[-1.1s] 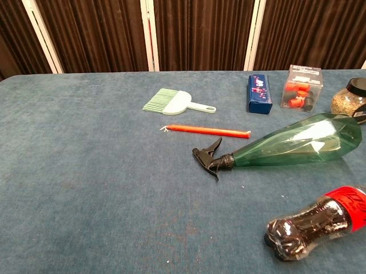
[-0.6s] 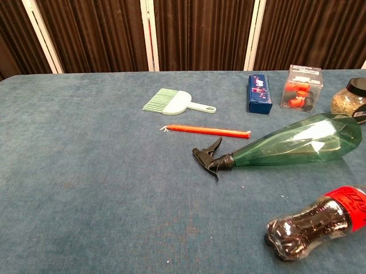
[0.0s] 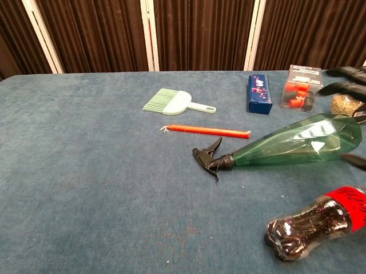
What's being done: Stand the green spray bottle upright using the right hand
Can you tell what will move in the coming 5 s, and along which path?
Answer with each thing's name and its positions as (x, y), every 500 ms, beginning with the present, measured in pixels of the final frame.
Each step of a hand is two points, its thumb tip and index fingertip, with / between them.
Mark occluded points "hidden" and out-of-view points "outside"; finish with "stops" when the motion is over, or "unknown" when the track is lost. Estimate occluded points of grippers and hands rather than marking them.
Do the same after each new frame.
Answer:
green spray bottle: (289, 146) (289, 146) (291, 147) (291, 144) (276, 125) (250, 93) (239, 72) (251, 91) (242, 112) (236, 123) (237, 123)
right robot hand: (342, 156)/(319, 92) (283, 170)/(265, 130) (266, 173)/(250, 144) (261, 168)/(247, 142) (249, 144)/(237, 120) (231, 100)/(228, 75) (226, 56)/(235, 32) (248, 57)/(251, 46) (239, 90)/(239, 76) (232, 109)/(232, 86) (230, 119)/(228, 68)

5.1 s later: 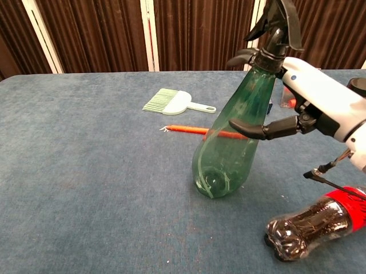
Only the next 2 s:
green spray bottle: (237, 123) (228, 121) (212, 119) (223, 120) (224, 120)
right robot hand: (230, 122)/(227, 64) (234, 120)/(235, 42) (243, 117)/(245, 36) (267, 112)/(269, 33) outside

